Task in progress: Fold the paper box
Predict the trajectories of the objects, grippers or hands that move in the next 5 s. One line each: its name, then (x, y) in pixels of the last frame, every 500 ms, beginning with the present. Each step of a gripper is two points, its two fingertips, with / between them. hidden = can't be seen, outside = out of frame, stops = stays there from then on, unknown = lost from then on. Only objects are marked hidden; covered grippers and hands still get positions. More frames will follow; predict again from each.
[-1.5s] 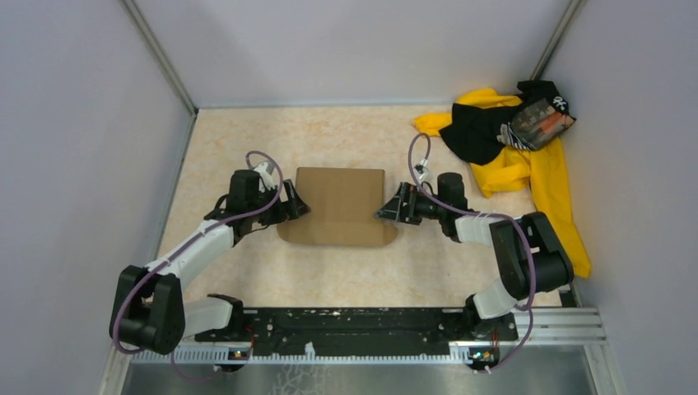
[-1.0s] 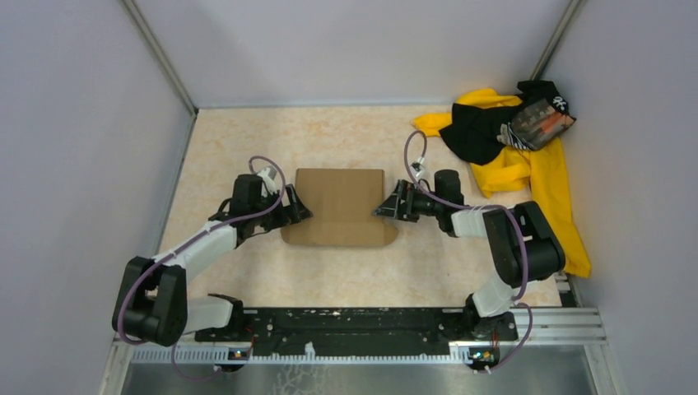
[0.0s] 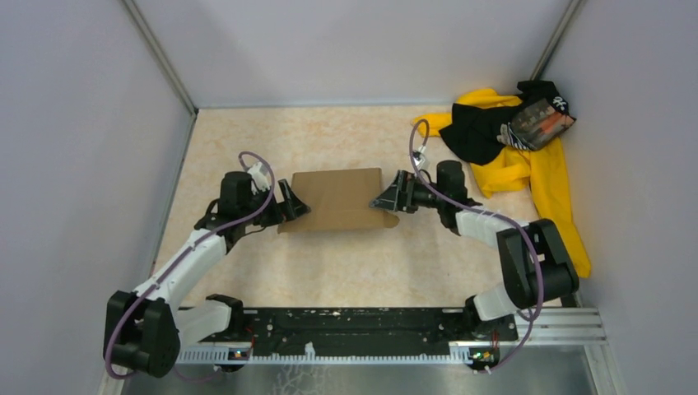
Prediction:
brown cardboard box: (338, 201) (340, 209) (341, 217) (342, 223) (343, 223) (345, 218) (347, 218) (347, 215) (348, 212) (347, 205) (347, 200)
robot's left gripper: (288, 214)/(309, 208) (289, 205)/(310, 199) (290, 215)/(310, 207) (290, 222)/(309, 212) (292, 223)/(311, 211) (295, 220)/(313, 207) (297, 220)/(313, 204) (300, 221)/(315, 202) (298, 213)/(309, 191) (297, 203)/(306, 182) (296, 200)/(304, 179)
robot's right gripper: (369, 203)/(382, 204) (375, 208)/(389, 209) (378, 218)/(392, 223) (378, 221)/(393, 231) (378, 210)/(392, 222) (378, 197)/(394, 210) (381, 198)/(397, 212) (382, 196)/(398, 211) (380, 185)/(396, 201) (383, 176)/(397, 193) (385, 167)/(396, 185)

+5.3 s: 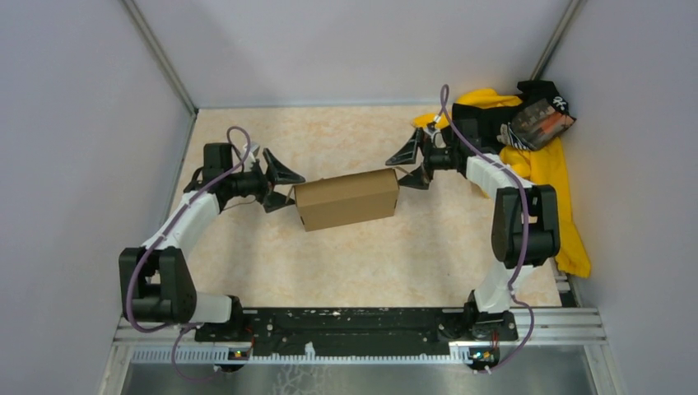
robot's left gripper: (294, 199)/(303, 179) (286, 188)/(295, 168) (266, 169)/(279, 153) (271, 151)/(303, 152) (267, 158)/(299, 161) (280, 181)/(304, 186) (273, 191)/(301, 197) (273, 184)/(294, 189) (283, 186)/(297, 191) stops
robot's right gripper: (387, 163)/(396, 182) (397, 156)/(409, 174) (432, 144)/(460, 152) (424, 156)/(454, 152) (405, 165)/(422, 155) (399, 170)/(409, 163) (404, 167)/(411, 162) (403, 168)/(409, 164) (402, 169)/(407, 165) stops

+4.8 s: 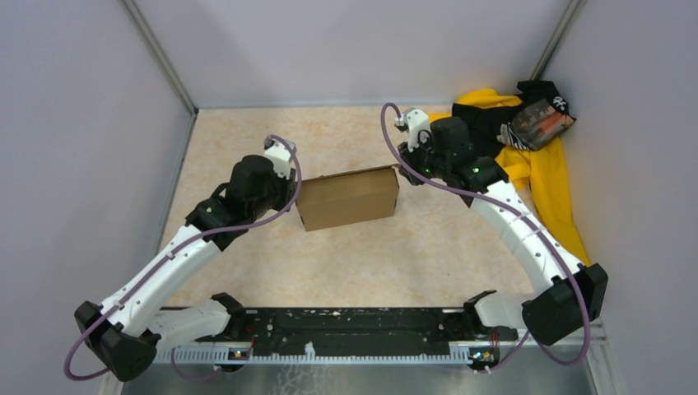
robot's left gripper: (285, 186)/(294, 189) (285, 185)/(293, 188) (285, 184)/(292, 187) (286, 184)/(293, 186) (287, 184)/(294, 187) (289, 185)/(293, 187) (294, 183)/(298, 185) (297, 185)/(300, 186) (299, 187)/(302, 188) (301, 187)/(306, 188) (297, 185)/(313, 191)

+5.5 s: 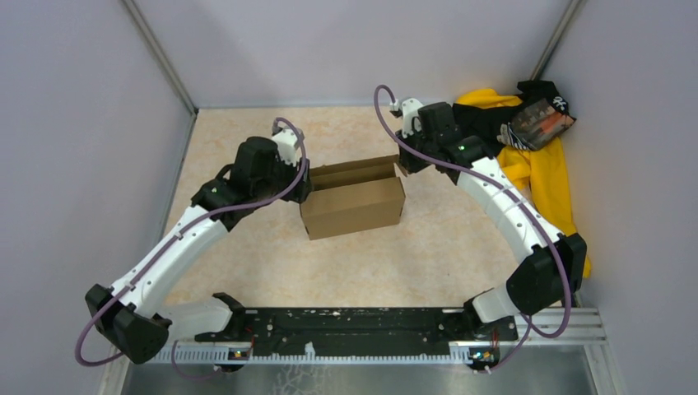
robot's left gripper: (295, 179)/(313, 186) (300, 172)/(307, 175) (292, 179)/(308, 184) (298, 176)/(302, 177) (332, 207)/(333, 207) (332, 204)/(332, 204) (334, 201)/(334, 201) (337, 197)/(337, 197) stops
robot's right gripper: (400, 162)/(400, 162) (400, 162)/(401, 162) (397, 163)/(398, 163) (396, 163)/(397, 163) (396, 163)/(397, 163) (396, 163)/(397, 163) (396, 165)/(396, 165) (397, 174)/(398, 174) (398, 179)/(398, 179) (400, 183)/(400, 183) (398, 185)/(399, 185)

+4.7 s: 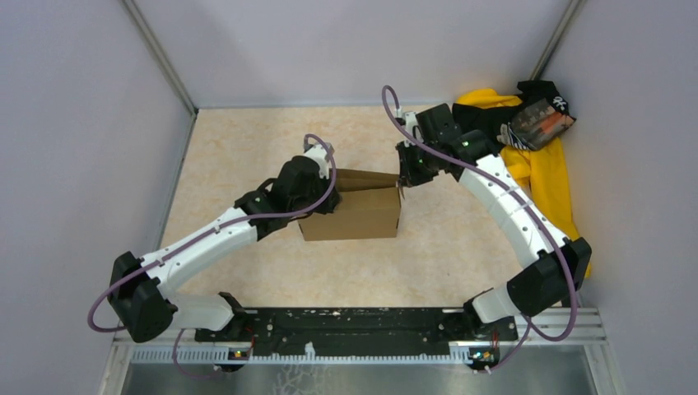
brown cardboard box: (350, 204) (349, 205) (349, 206) (349, 206) (349, 207) (349, 208) (350, 209) (352, 212) (351, 213) (350, 219) (349, 226)
robot's left gripper: (340, 198)/(340, 198) (343, 200)/(343, 200) (345, 201)/(345, 201) (346, 202)/(346, 202) (346, 202)/(346, 202) (347, 202)/(347, 202) (347, 202)/(347, 202) (348, 203)/(348, 204) (340, 206)/(345, 207) (327, 205)/(333, 206) (297, 202)/(307, 203)
robot's right gripper: (399, 184)/(400, 184) (398, 186)/(399, 186) (398, 189)/(399, 189) (397, 189)/(398, 189) (396, 190)/(397, 190) (398, 191)/(398, 191) (400, 193)/(400, 193) (402, 201)/(402, 200) stops

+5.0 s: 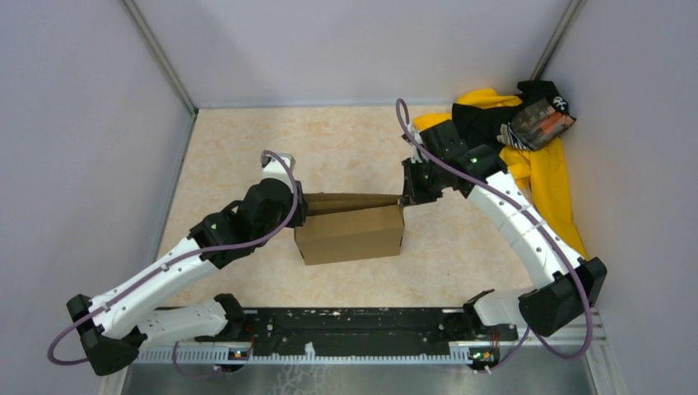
robot's left gripper: (296, 201)/(306, 203) (292, 204)/(302, 205) (288, 200)/(298, 201) (287, 208)/(296, 209) (291, 214)/(295, 215) (293, 215)/(294, 215) (293, 215)/(293, 215) (292, 215)/(292, 215) (290, 215)/(290, 215) (289, 215)/(291, 216) (291, 208)/(294, 208)

